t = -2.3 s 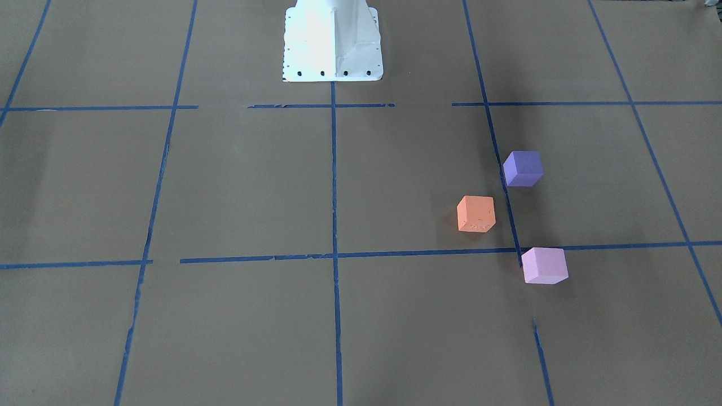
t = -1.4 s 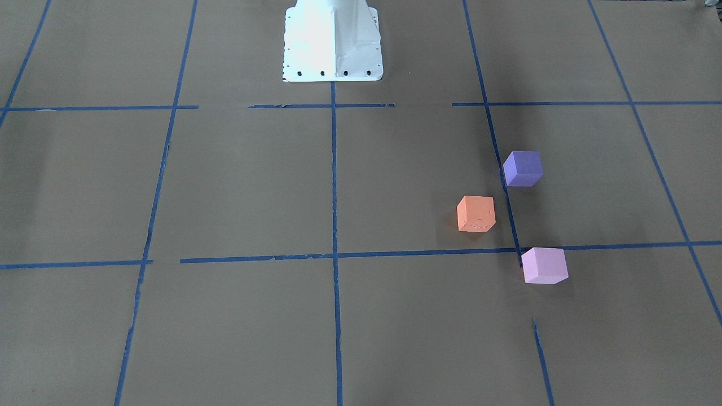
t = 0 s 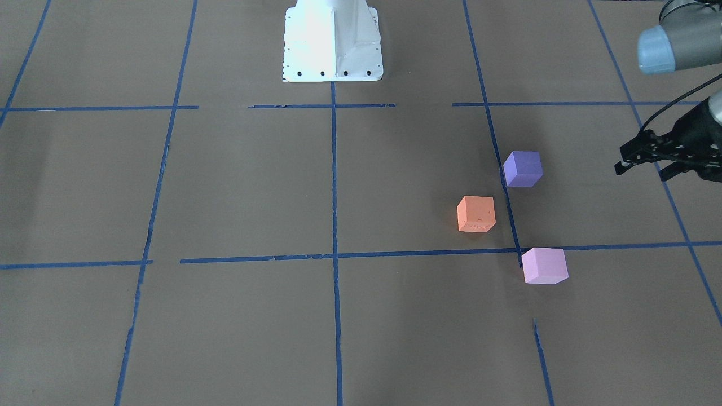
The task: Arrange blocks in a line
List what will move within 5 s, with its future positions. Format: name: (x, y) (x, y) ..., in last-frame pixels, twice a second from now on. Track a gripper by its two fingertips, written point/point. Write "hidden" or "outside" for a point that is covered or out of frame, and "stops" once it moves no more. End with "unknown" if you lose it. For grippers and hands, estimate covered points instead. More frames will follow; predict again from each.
orange block: (476, 214) (476, 214) (476, 214) (476, 214) (476, 214) (476, 214) (476, 214) (476, 214) (480, 213) (517, 208) (555, 203)
robot's left gripper: (661, 178)/(618, 172) (572, 194)/(530, 190) (528, 197)/(487, 194) (511, 203)/(471, 200) (503, 213)/(464, 209) (496, 215)/(457, 211) (491, 215)/(455, 211) (488, 216)/(456, 213) (487, 217)/(462, 214) (536, 209)/(510, 207) (574, 200)/(547, 198)

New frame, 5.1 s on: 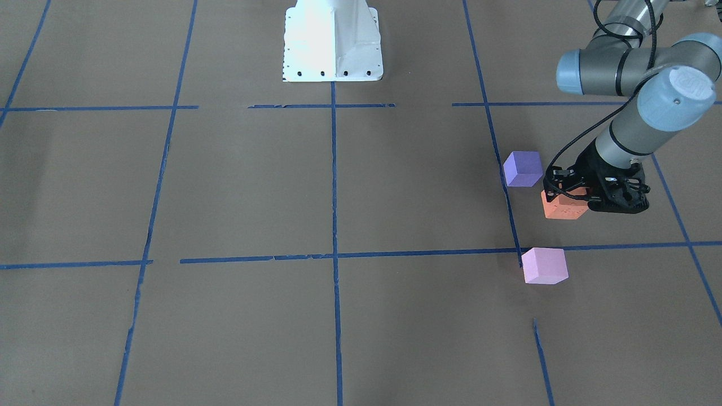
orange block: (565, 202) (553, 210) (547, 212) (541, 212) stops
robot's left gripper: (574, 201)/(547, 199) (564, 210)/(539, 209) (551, 213)/(526, 211) (545, 215)/(521, 213) (545, 215)/(522, 213) (544, 214)/(521, 213) (550, 215)/(518, 212) (553, 213)/(516, 210) (555, 208)/(518, 204) (583, 195)/(543, 191) (663, 188)/(619, 184)

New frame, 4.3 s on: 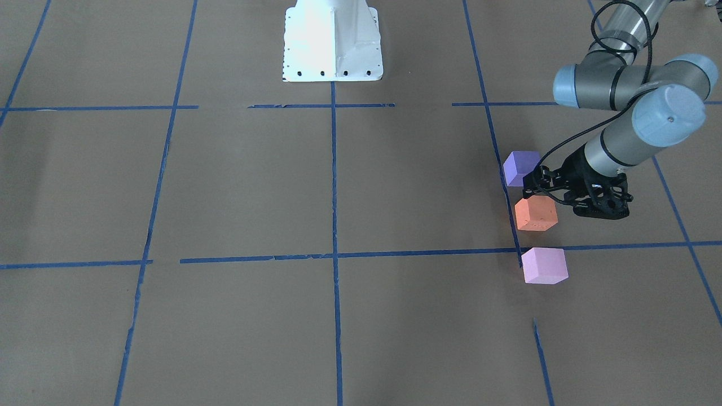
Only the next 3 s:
robot's left gripper: (568, 199)/(530, 194) (631, 190)/(588, 187) (721, 177)/(675, 170) outside outside stops

